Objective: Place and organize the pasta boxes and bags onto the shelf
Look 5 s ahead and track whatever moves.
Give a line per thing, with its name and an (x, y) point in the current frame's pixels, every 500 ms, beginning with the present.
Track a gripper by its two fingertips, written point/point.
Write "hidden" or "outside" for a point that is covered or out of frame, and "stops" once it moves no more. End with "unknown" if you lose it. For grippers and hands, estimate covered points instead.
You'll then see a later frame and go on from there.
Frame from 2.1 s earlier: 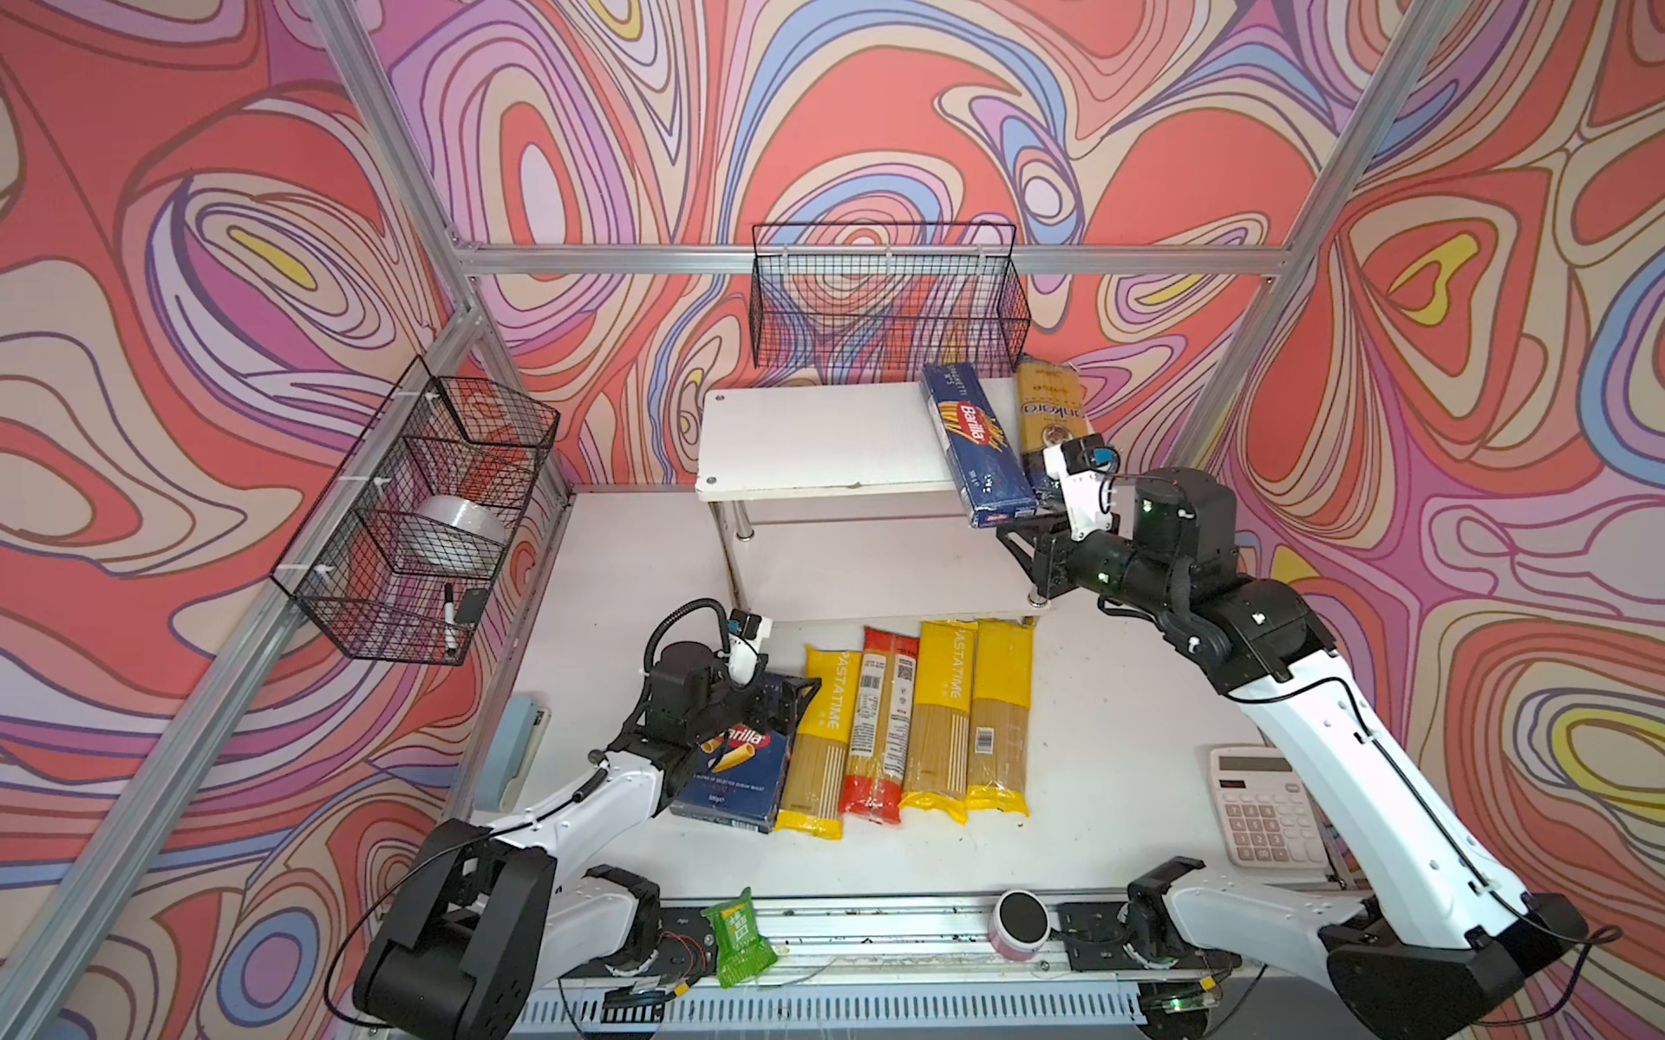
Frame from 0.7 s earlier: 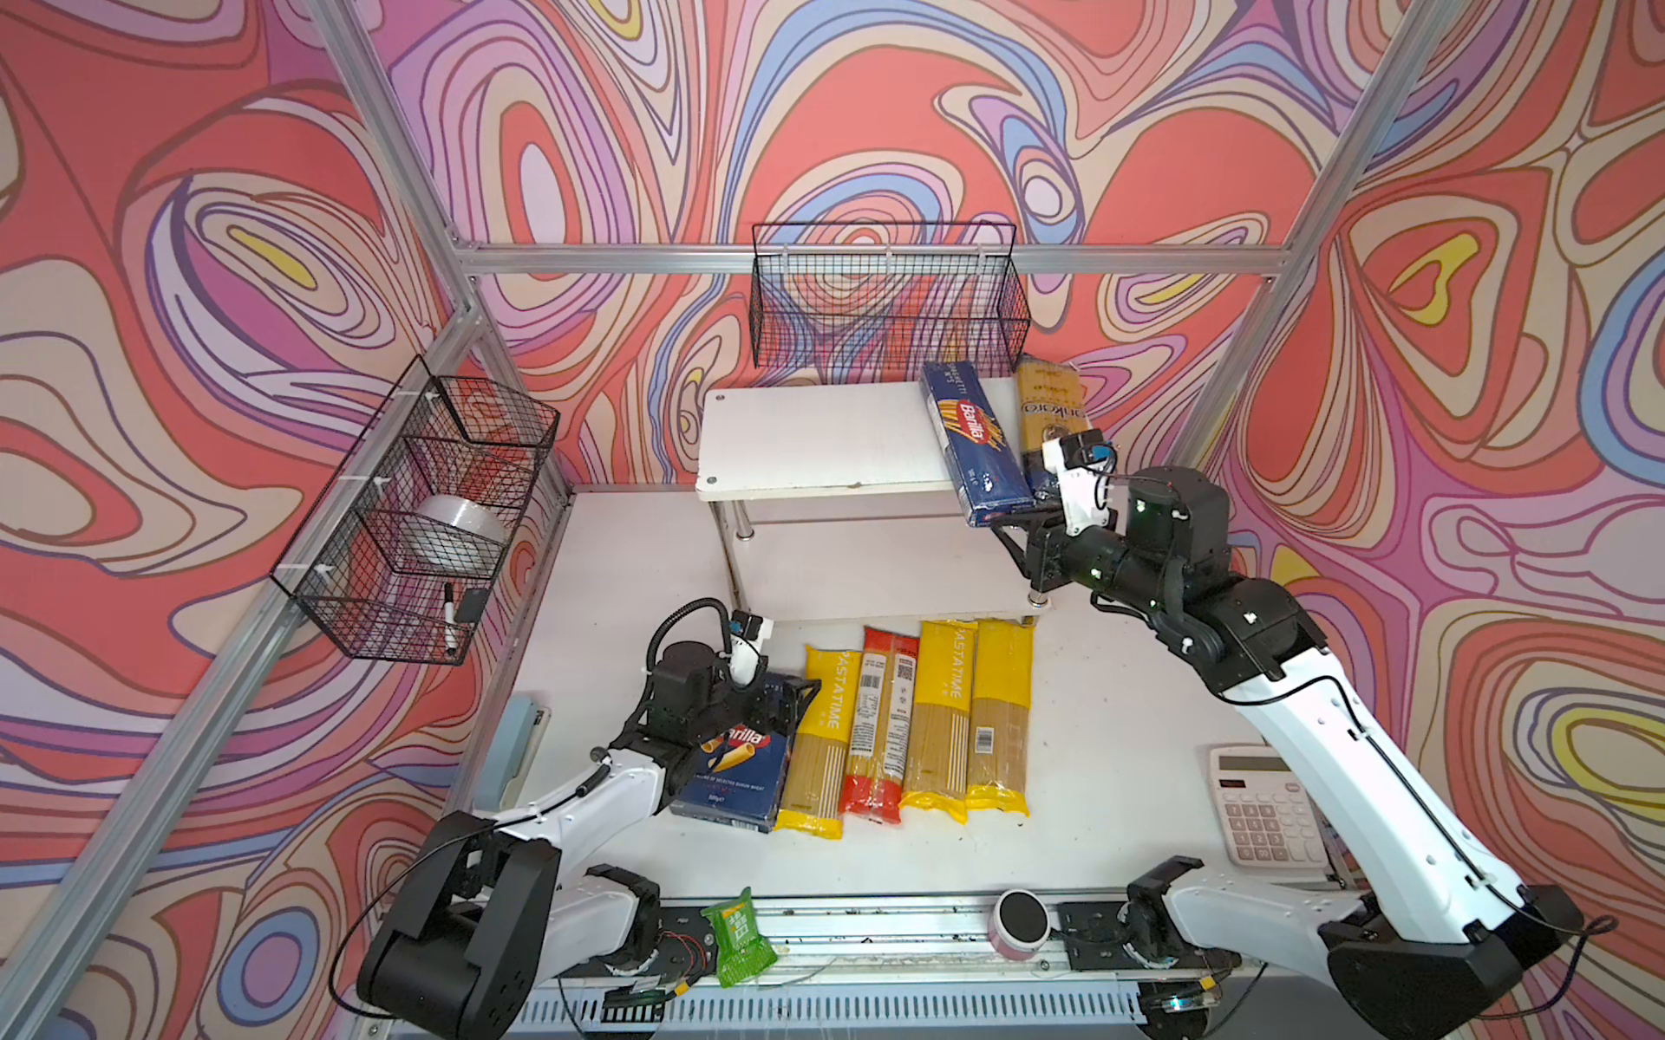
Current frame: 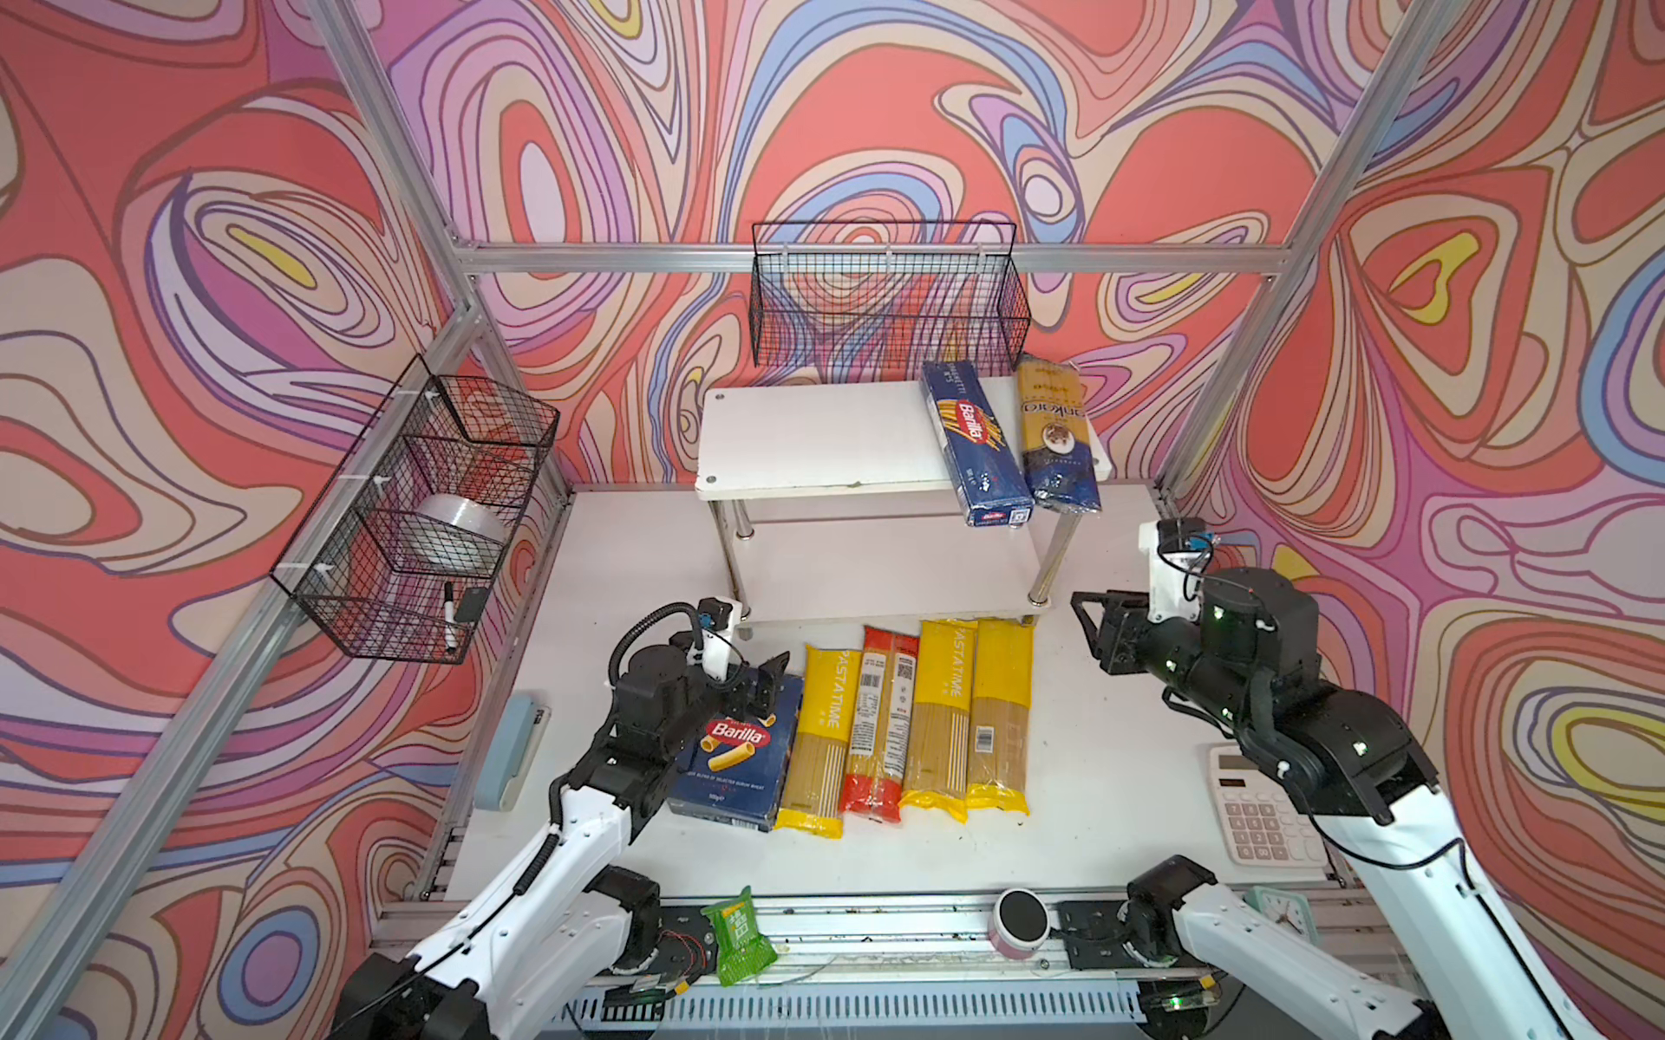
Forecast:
robot's left gripper: (726, 630)/(786, 656) (697, 643)/(757, 658) (697, 638)/(758, 655) (696, 639)/(757, 657) (695, 647)/(756, 667) (701, 643)/(761, 665) stops
robot's right gripper: (1072, 598)/(1100, 598) (1038, 660)/(1068, 666) (1021, 696)/(1053, 705) (1001, 703)/(1040, 712) (983, 710)/(1032, 718) (974, 701)/(1026, 707) (974, 709)/(1026, 714) (987, 722)/(1041, 728) stops

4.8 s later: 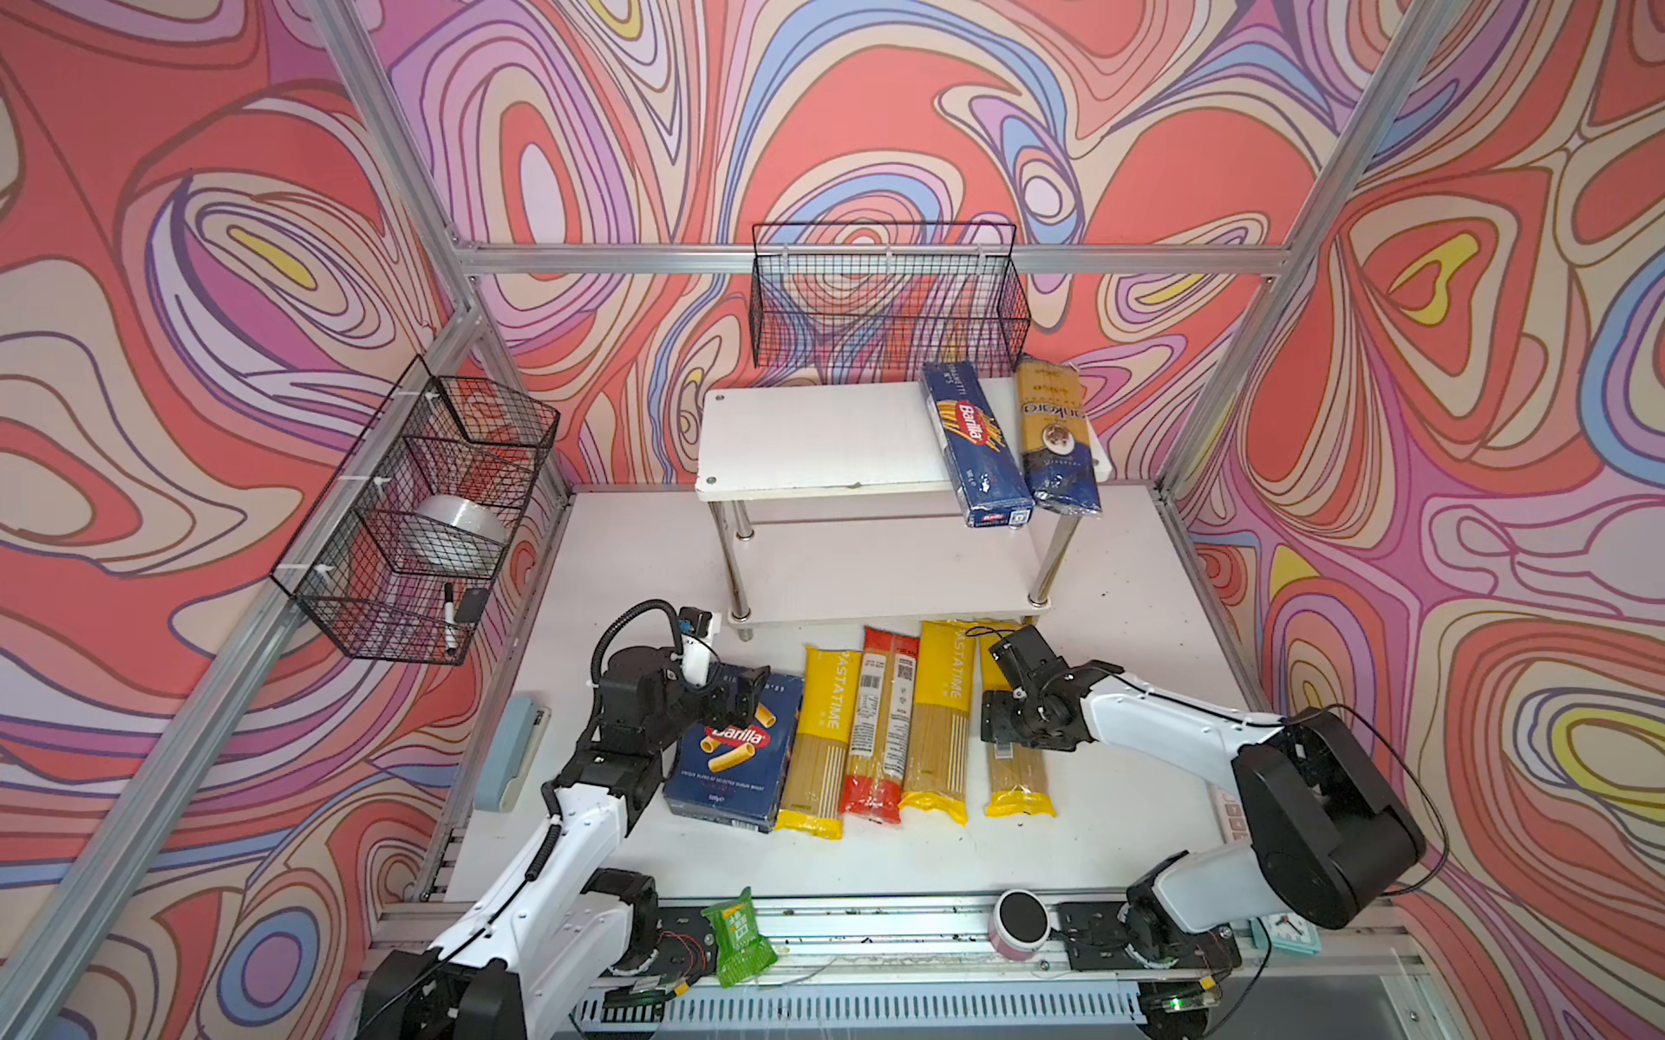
yellow spaghetti bag with barcode: (1012, 718) (1014, 718) (1016, 719) (1001, 713) (966, 697) (932, 682) (903, 645) (884, 581) (869, 510) (875, 460) (877, 430)
robot's right gripper: (987, 726)/(1036, 733) (996, 727)/(1030, 732) (1004, 727)/(1023, 730) (1012, 735)/(1024, 737) (984, 710)/(994, 710) (939, 711)/(949, 708) (897, 664)/(905, 660) (887, 601)/(897, 597) (872, 531)/(882, 527) (875, 479)/(887, 476) (880, 446)/(891, 444)

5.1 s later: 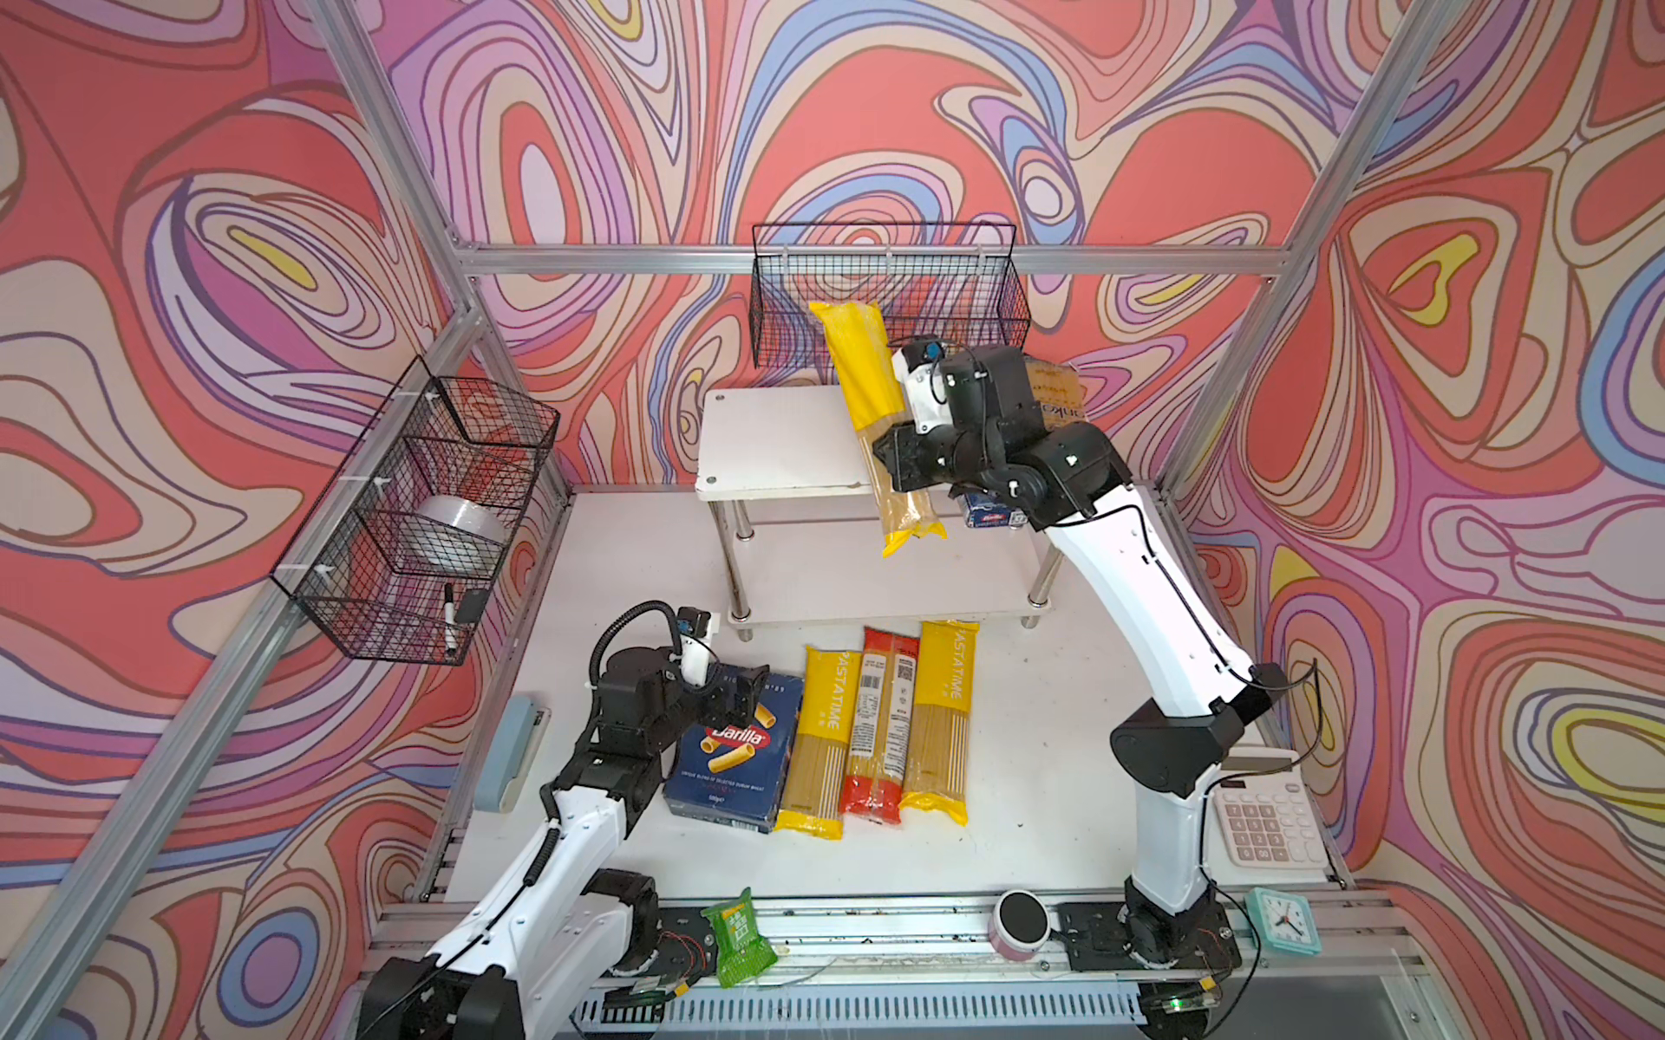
yellow spaghetti bag with barcode: (877, 426) (882, 429) (879, 455) (879, 455) (879, 455) (879, 455) (877, 455) (889, 457) stops
robot's right gripper: (879, 445)/(890, 443) (879, 433)/(897, 431) (876, 426)/(902, 422) (901, 481)/(948, 451) (895, 537)/(944, 490) (887, 536)/(937, 489) (889, 517)/(925, 492) (897, 509)/(910, 505) (911, 512)/(925, 509) (905, 496)/(919, 492) (892, 496)/(927, 487)

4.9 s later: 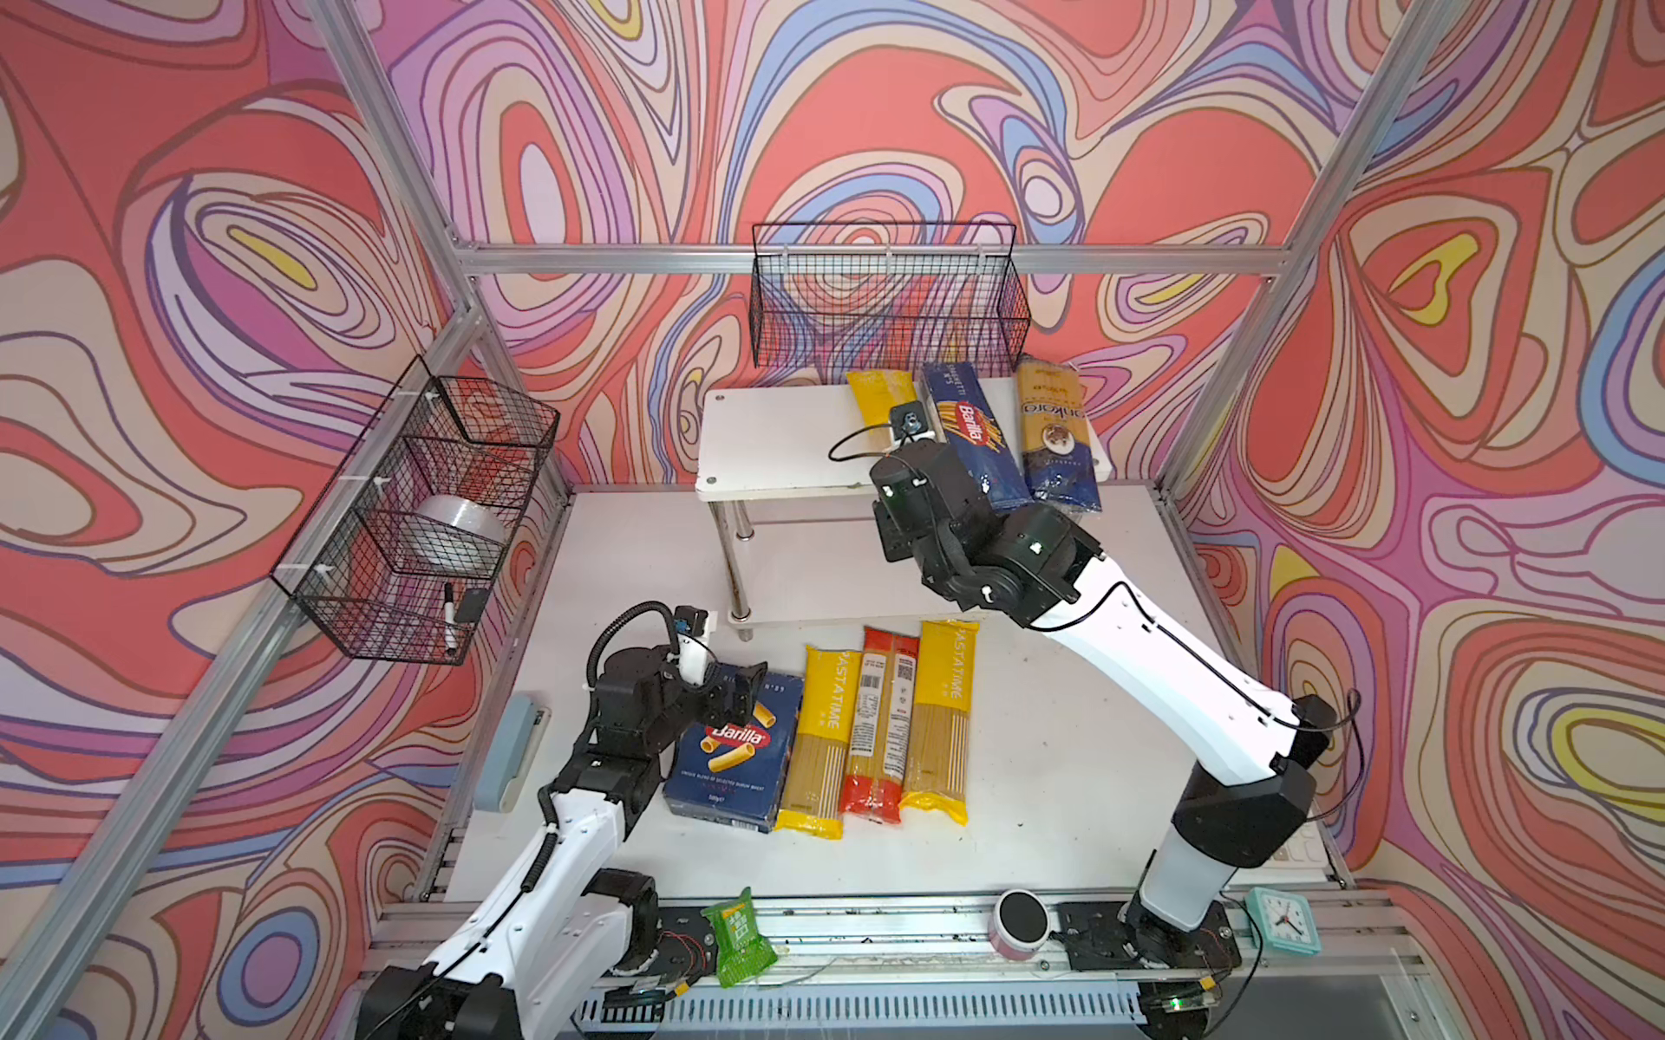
robot's right gripper: (897, 494)/(928, 486) (878, 501)/(927, 488) (912, 536)/(963, 519) (923, 630)/(963, 606) (932, 629)/(979, 611) (961, 659)/(1011, 656) (949, 691)/(1002, 692) (939, 700)/(993, 701) (920, 714)/(976, 712) (920, 718)/(977, 716) (944, 718)/(1003, 715)

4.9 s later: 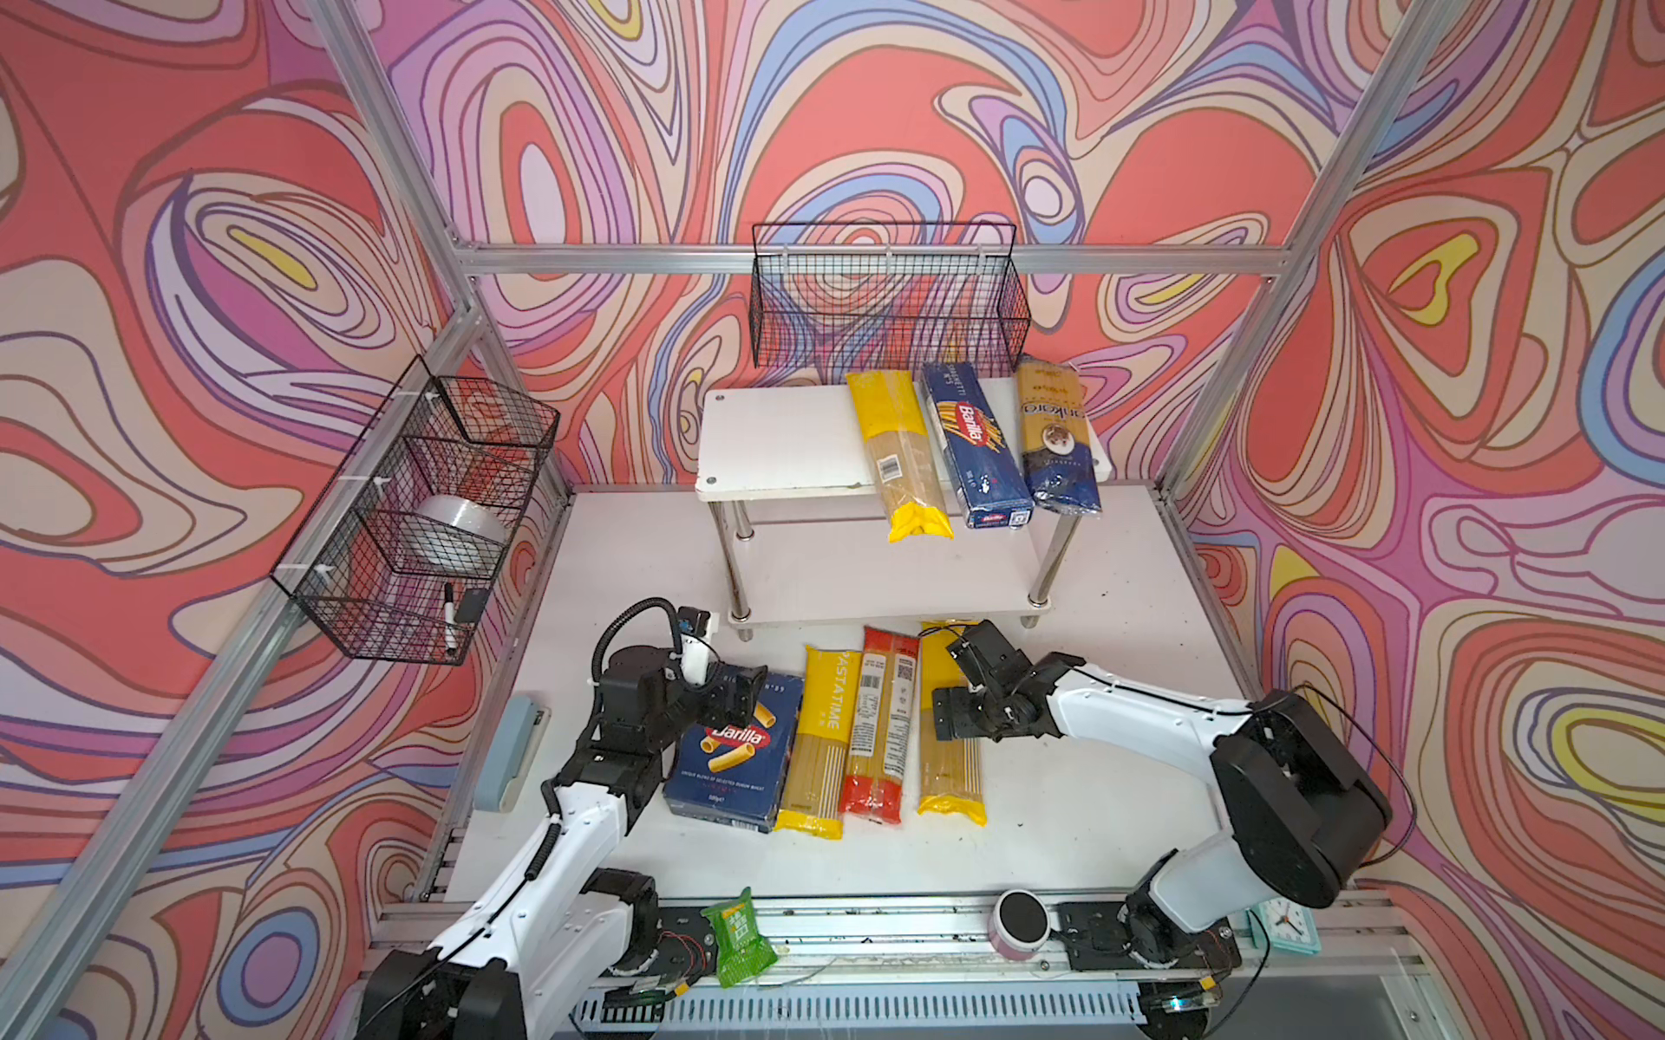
yellow spaghetti bag: (950, 720) (950, 720) (950, 720) (950, 720) (953, 720) (956, 720) (959, 720) (943, 706) (916, 688) (879, 673) (840, 660)
robot's right gripper: (937, 720)/(995, 718) (932, 718)/(989, 713) (926, 735)/(984, 733) (923, 729)/(979, 730) (931, 727)/(971, 730) (945, 727)/(967, 729) (955, 730)/(967, 731) (945, 722)/(954, 722) (920, 692)/(929, 690) (884, 687)/(891, 682) (853, 670)/(860, 664)

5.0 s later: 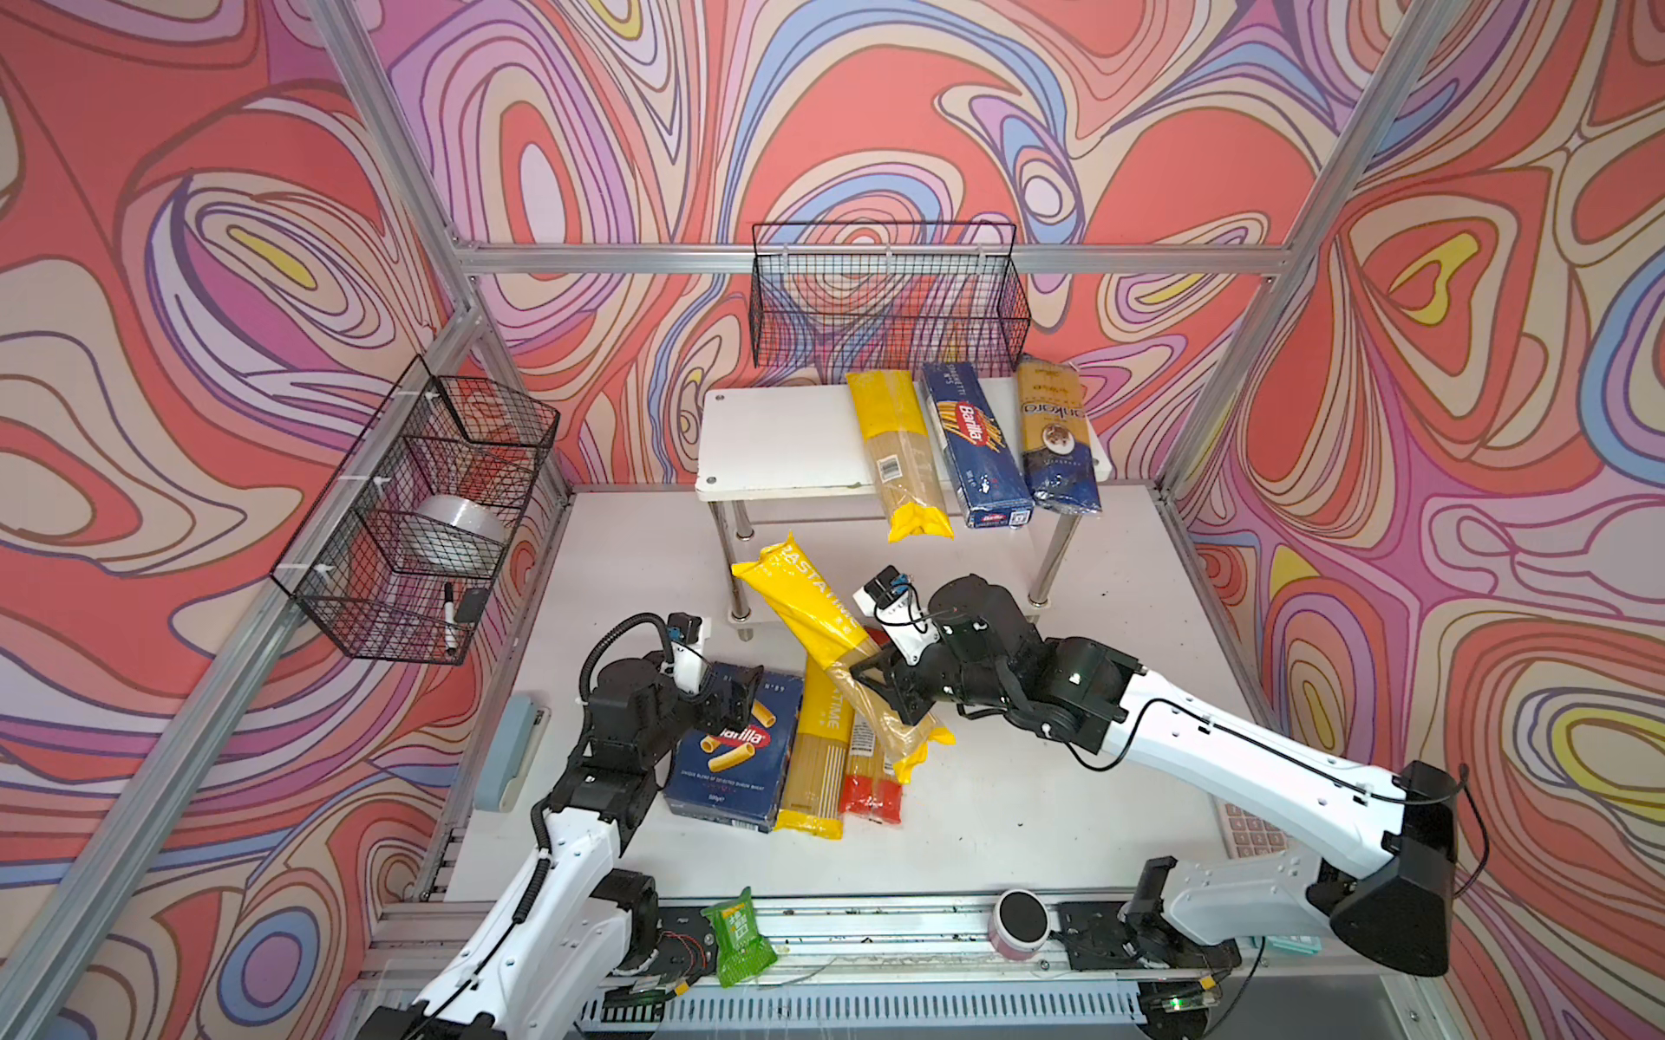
yellow spaghetti bag: (840, 660) (808, 604) (803, 554) (804, 505) (806, 457) (796, 429) (794, 429) (800, 447) stops
robot's right gripper: (853, 670)/(860, 664) (819, 620)/(827, 613) (802, 558)/(812, 552) (820, 493)/(830, 489) (818, 470)/(827, 465) (808, 449)/(817, 444) (806, 444)/(815, 439) (810, 428)/(834, 420) (823, 451)/(846, 438) (874, 525)/(882, 517) (855, 537)/(858, 533)

